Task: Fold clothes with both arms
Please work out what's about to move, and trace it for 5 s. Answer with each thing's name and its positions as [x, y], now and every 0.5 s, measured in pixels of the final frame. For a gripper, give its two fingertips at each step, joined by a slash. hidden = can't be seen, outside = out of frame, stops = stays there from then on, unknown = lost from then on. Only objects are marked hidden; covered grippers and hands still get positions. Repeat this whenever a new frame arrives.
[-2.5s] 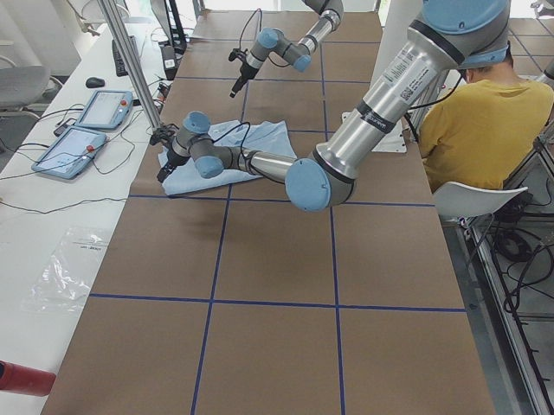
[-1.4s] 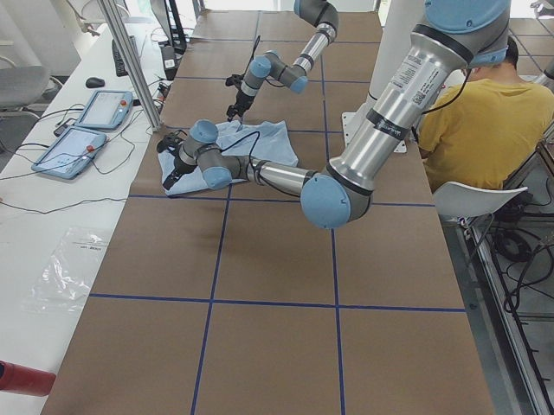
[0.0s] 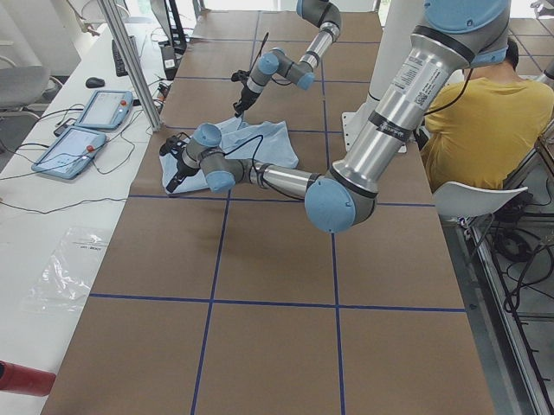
light blue shirt: [227, 156] [241, 140] [244, 137] stops
robot's left gripper: [171, 191]/[184, 176] [172, 189]/[185, 174] [175, 189]/[188, 174] [176, 189]/[189, 174] [178, 189]/[190, 174] [180, 190]/[192, 175] [181, 191]/[193, 175] [181, 192]/[193, 177] [185, 192]/[197, 177] stops
robot's right gripper: [236, 118]/[237, 118] [258, 103]/[258, 103] [261, 100]/[262, 99] [253, 104]/[260, 95] [249, 122]/[254, 109] [255, 130]/[257, 113] [258, 130]/[257, 113] [258, 129]/[257, 112] [256, 125]/[254, 108] [255, 118]/[252, 101] [254, 101]/[252, 84]

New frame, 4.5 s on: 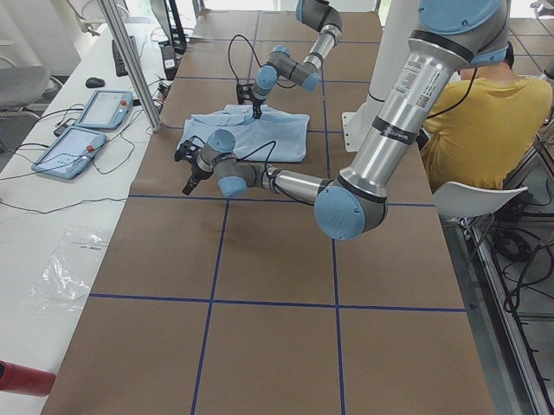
robot's left gripper: [186, 192]/[198, 177] [189, 193]/[200, 177] [194, 186]/[205, 169] [238, 162]/[245, 143] [288, 153]/[289, 135] [300, 159]/[299, 143] [299, 162]/[299, 150] [298, 162]/[298, 153] [297, 157]/[297, 157] stops
robot's right gripper: [255, 117]/[252, 100] [254, 100]/[252, 84] [251, 86]/[250, 70] [256, 80]/[258, 70] [258, 80]/[262, 73] [259, 82]/[262, 74] [259, 82]/[263, 74] [259, 83]/[263, 75] [259, 83]/[264, 75] [269, 93]/[277, 86] [288, 112]/[298, 105]

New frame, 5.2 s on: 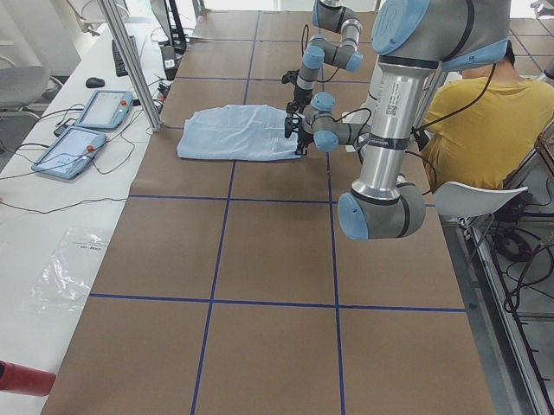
light blue shirt: [244, 135] [244, 135] [244, 135] [244, 134] [244, 134] [243, 133] [247, 131] [258, 127] [271, 124] [269, 128] [264, 131]
robot's left gripper: [297, 154]/[297, 154] [297, 153]/[297, 153] [297, 153]/[297, 153] [297, 153]/[297, 153] [297, 153]/[297, 153] [297, 153]/[297, 152] [299, 138]/[299, 138] [313, 110]/[313, 110] [323, 96]/[323, 96] [290, 111]/[290, 111] [259, 123]/[259, 123]
robot's right gripper: [291, 119]/[301, 113] [296, 125]/[306, 120] [299, 127]/[308, 122] [298, 127]/[307, 123] [297, 128]/[302, 125] [295, 125]/[295, 124] [292, 112]/[292, 112] [309, 87]/[310, 87] [312, 79]/[312, 79] [283, 93]/[284, 93] [259, 106]/[259, 106]

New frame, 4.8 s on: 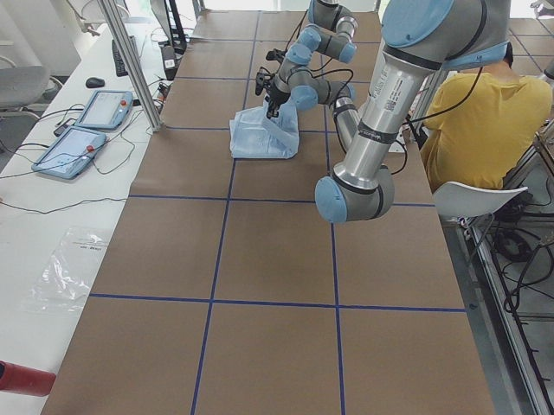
robot's left gripper: [269, 117]/[269, 117] [248, 131]/[248, 131] [239, 145]/[239, 145] [237, 147]/[237, 147] [236, 147]/[236, 146] [235, 147]/[237, 138] [237, 152]/[241, 137] [234, 159]/[238, 145] [217, 163]/[220, 150] [207, 157]/[213, 143] [213, 159]/[220, 143]
robot's right gripper: [268, 101]/[268, 101] [249, 112]/[249, 112] [242, 121]/[242, 121] [240, 121]/[240, 121] [236, 117]/[236, 117] [233, 118]/[239, 114] [235, 111]/[243, 103] [238, 106]/[245, 98] [239, 107]/[246, 99] [238, 113]/[244, 104] [229, 118]/[233, 110]

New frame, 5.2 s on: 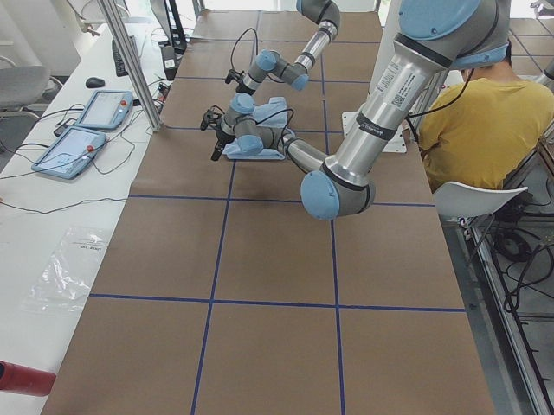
robot's left gripper: [214, 159]/[220, 144] [214, 160]/[221, 144] [214, 161]/[221, 145] [214, 161]/[221, 145] [215, 160]/[221, 145] [217, 153]/[224, 137] [240, 140]/[245, 123] [256, 127]/[265, 113] [231, 147]/[248, 135] [221, 214]/[237, 196] [234, 245]/[244, 220]
robot's right gripper: [228, 118]/[231, 111] [230, 119]/[232, 114] [230, 118]/[230, 117] [228, 114]/[228, 114] [226, 111]/[227, 110] [223, 111]/[226, 105] [219, 88]/[224, 80] [230, 41]/[231, 31] [252, 12]/[250, 3] [277, 5]/outside [282, 4]/outside

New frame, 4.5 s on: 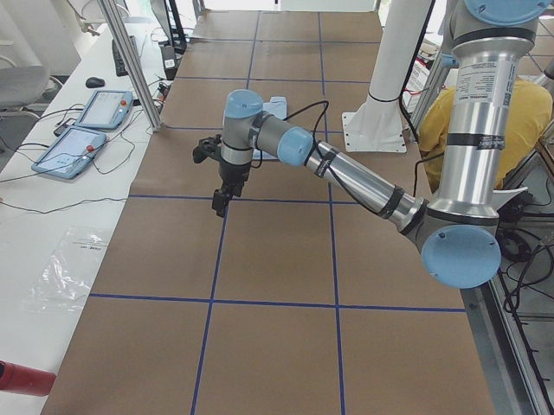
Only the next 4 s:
robot's left gripper: [221, 218]/[236, 199] [234, 247]/[245, 221] [245, 267]/[256, 240] [248, 283]/[259, 255] [252, 296]/[261, 265] [250, 292]/[260, 262] [250, 291]/[260, 261] [252, 294]/[262, 264] [256, 298]/[265, 267]

